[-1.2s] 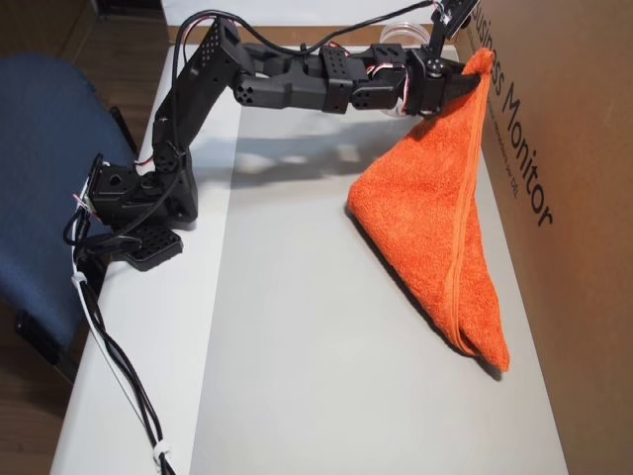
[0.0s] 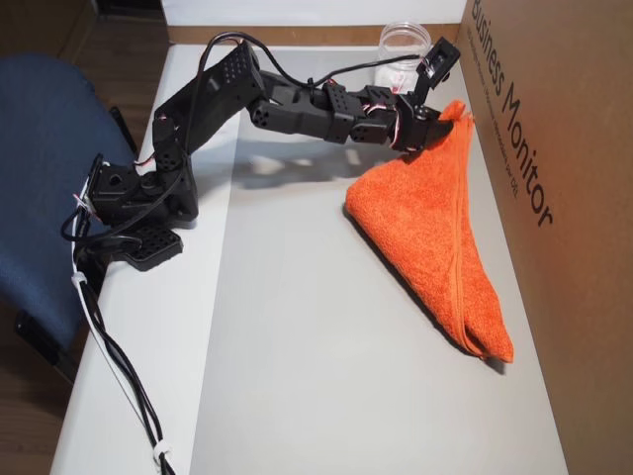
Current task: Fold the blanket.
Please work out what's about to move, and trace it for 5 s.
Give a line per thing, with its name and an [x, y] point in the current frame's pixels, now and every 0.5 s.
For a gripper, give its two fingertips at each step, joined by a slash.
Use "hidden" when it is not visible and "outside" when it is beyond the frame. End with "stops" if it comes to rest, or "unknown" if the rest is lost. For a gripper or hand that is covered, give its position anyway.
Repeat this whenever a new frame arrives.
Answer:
black robot gripper: [453, 126]/[451, 120] [463, 136]/[454, 117] [464, 131]/[451, 108] [454, 121]/[443, 92] [450, 76]/[443, 53] [464, 37]/[452, 23] outside outside [442, 69]/[441, 64] [405, 119]/[405, 114] [367, 127]/[368, 122]

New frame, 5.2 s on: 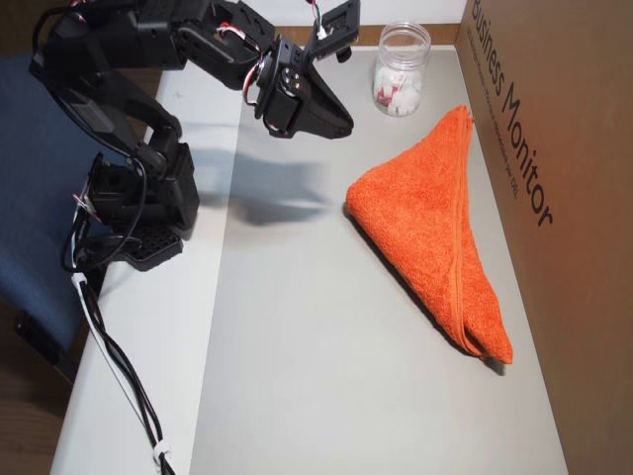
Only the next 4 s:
black robot gripper: [351, 131]/[353, 125] [321, 140]/[323, 134] [303, 163]/[305, 157] [293, 186]/[295, 180] [284, 201]/[286, 196] [263, 218]/[266, 213] [253, 227]/[257, 222] stops

